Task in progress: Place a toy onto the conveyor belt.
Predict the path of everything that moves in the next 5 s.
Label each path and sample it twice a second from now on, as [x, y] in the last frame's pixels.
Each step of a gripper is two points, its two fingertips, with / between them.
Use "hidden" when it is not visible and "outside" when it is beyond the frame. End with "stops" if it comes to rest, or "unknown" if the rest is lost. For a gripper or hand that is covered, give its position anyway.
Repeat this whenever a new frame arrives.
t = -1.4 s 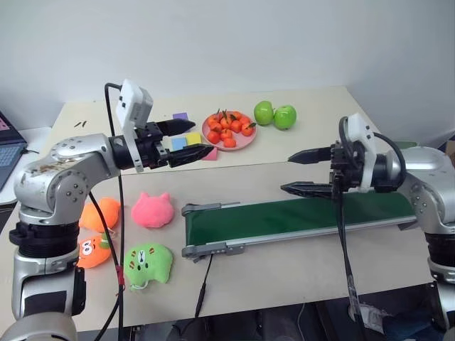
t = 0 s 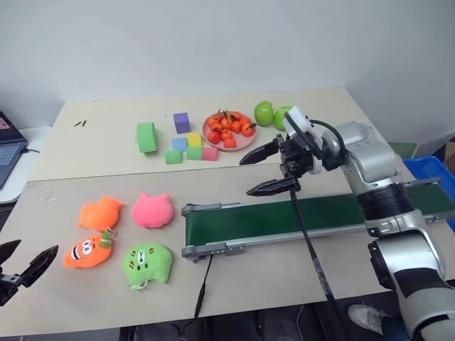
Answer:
orange carrot plush toy: [90, 251] [91, 252] [93, 254] [95, 243] [167, 194] [196, 201] [208, 212] [211, 222] [230, 222] [272, 217] [316, 212]
left gripper: [21, 240]/[58, 246] [44, 243]/[75, 248] [65, 247]/[90, 251] [83, 238]/[102, 241] [159, 182]/[175, 195] [191, 187]/[202, 203] [203, 198]/[212, 214] [208, 206]/[215, 225] [216, 200]/[224, 228] [211, 181]/[221, 210] [199, 151]/[213, 180]
right gripper: [239, 163]/[246, 193] [247, 161]/[253, 191] [257, 158]/[261, 188] [264, 156]/[267, 186] [267, 159]/[268, 189] [275, 166]/[274, 196] [274, 170]/[274, 200] [274, 171]/[273, 202] [276, 172]/[275, 202] [287, 170]/[285, 200] [291, 169]/[288, 199]

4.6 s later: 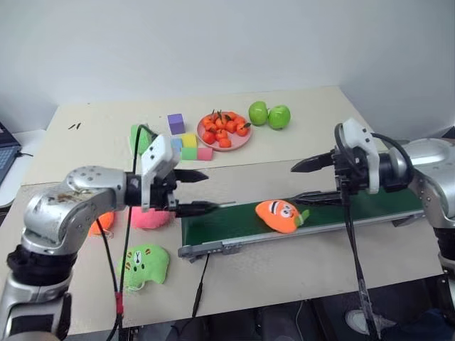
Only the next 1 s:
orange carrot plush toy: [281, 216] [324, 211] [368, 204]
left gripper: [209, 177]/[220, 206] [196, 145]/[211, 174] [200, 134]/[216, 163]
right gripper: [290, 170]/[287, 199] [291, 169]/[288, 199] [296, 157]/[293, 188]

